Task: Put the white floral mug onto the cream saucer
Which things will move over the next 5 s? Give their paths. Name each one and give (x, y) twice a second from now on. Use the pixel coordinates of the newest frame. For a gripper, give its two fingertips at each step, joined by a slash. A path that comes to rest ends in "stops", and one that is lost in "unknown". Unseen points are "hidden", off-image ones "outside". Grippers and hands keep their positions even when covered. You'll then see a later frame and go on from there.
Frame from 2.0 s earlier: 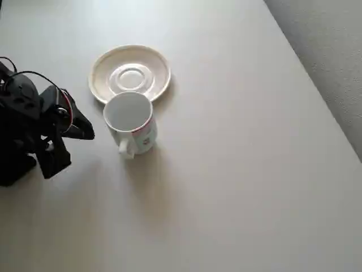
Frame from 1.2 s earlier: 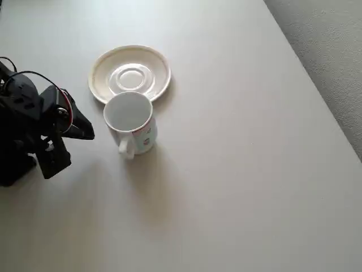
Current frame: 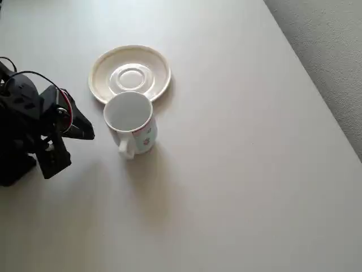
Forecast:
white floral mug: (130, 124) (130, 124) (130, 124) (130, 124) (130, 124) (130, 124) (124, 122) (116, 122) (112, 107) (111, 84) (110, 63)
black robot gripper: (94, 135)/(92, 139) (94, 135)/(92, 139) (94, 135)/(92, 139) (94, 135)/(93, 138) (92, 121)/(88, 127) (105, 105)/(92, 117) (116, 118)/(101, 130) (110, 132)/(103, 138) (105, 119)/(101, 122) (105, 95)/(101, 98) (104, 72)/(100, 75)

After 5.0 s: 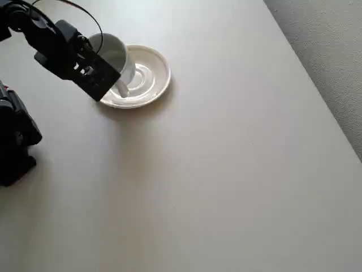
white floral mug: (110, 63) (114, 64) (118, 66) (120, 64) (121, 62) stops
black robot gripper: (104, 72)/(100, 75) (109, 73)/(105, 77) (113, 75)/(109, 78) (117, 71)/(109, 78) (121, 66)/(108, 78) (113, 89)/(103, 98) (101, 119)/(98, 123) (98, 135)/(97, 139) stops

